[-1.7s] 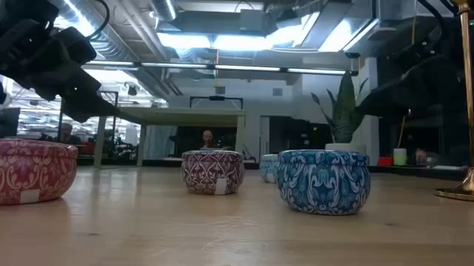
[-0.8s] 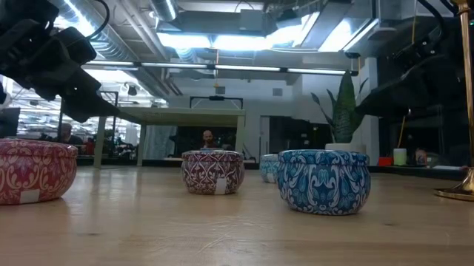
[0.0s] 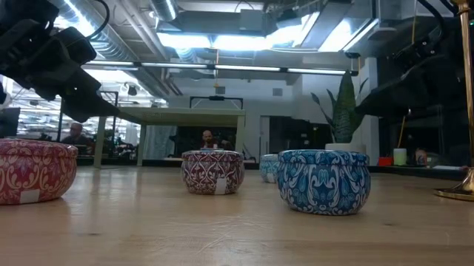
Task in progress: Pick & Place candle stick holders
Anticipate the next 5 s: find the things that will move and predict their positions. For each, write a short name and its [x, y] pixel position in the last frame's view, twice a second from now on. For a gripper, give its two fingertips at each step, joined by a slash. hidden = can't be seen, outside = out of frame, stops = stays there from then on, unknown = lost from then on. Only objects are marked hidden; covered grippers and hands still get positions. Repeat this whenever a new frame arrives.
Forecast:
robot's right gripper: [366, 102]/[354, 111] [367, 75]/[356, 108] [359, 24]/[352, 54] outside/[320, 10] [304, 13]/[285, 36] [298, 82]/[277, 93] [298, 95]/[277, 103] [297, 97]/[276, 103] [296, 98]/[275, 104] [296, 98]/[275, 103] [282, 142]/[266, 138]

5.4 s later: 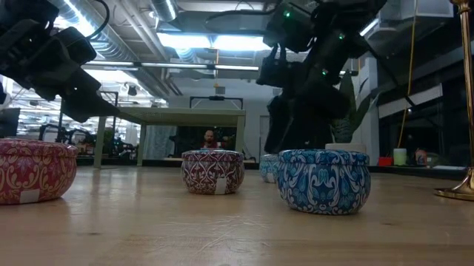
light blue patterned tin: [278, 168] [278, 168] [278, 168] [266, 140] [220, 51] [212, 41] [216, 63] [220, 89] [229, 96] [229, 107] [225, 110]
robot's right gripper: [277, 158]/[266, 152] [278, 169]/[267, 161] [281, 178]/[270, 170] [268, 154]/[261, 153] [209, 34]/[207, 50] [205, 34]/[212, 47] [208, 60]/[217, 70] [213, 86]/[225, 94] [222, 90]/[236, 98] [221, 107]/[236, 113] [218, 105]/[234, 112]

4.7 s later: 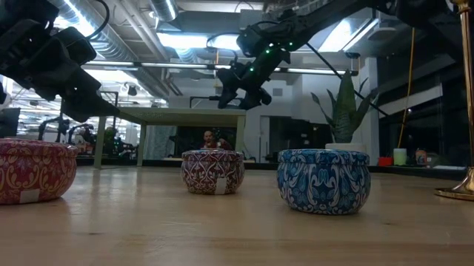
robot's right gripper: [220, 107]/[237, 112] [214, 101]/[229, 109] [211, 76]/[225, 85] [206, 41]/[219, 54] outside/[216, 20] outside outside outside outside outside outside

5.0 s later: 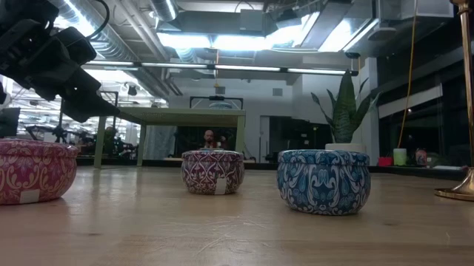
robot's right gripper: outside outside outside outside outside outside outside outside outside outside/[246, 4] [244, 45]/[243, 49]

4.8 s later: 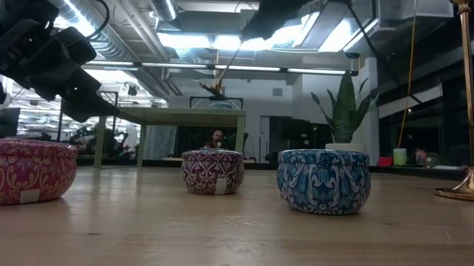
brass candlestick holder: [226, 69] [231, 74] [236, 79] [238, 82] stops
robot's right gripper: [243, 36]/[241, 41] [246, 49]/[246, 52] [247, 50]/[246, 53] [237, 52]/[237, 55] [234, 47]/[235, 53] [228, 40]/[230, 45] outside/[226, 8] outside outside outside outside

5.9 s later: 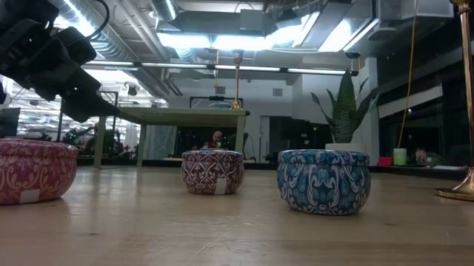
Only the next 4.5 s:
brass candlestick holder: [470, 96] [470, 96] [470, 96] [470, 96] [470, 96] [470, 96] [469, 96] [467, 97] [458, 98] [363, 87]
robot's right gripper: outside outside outside outside outside outside outside/[445, 0] outside/[439, 3] outside/[434, 4] outside/[367, 8]

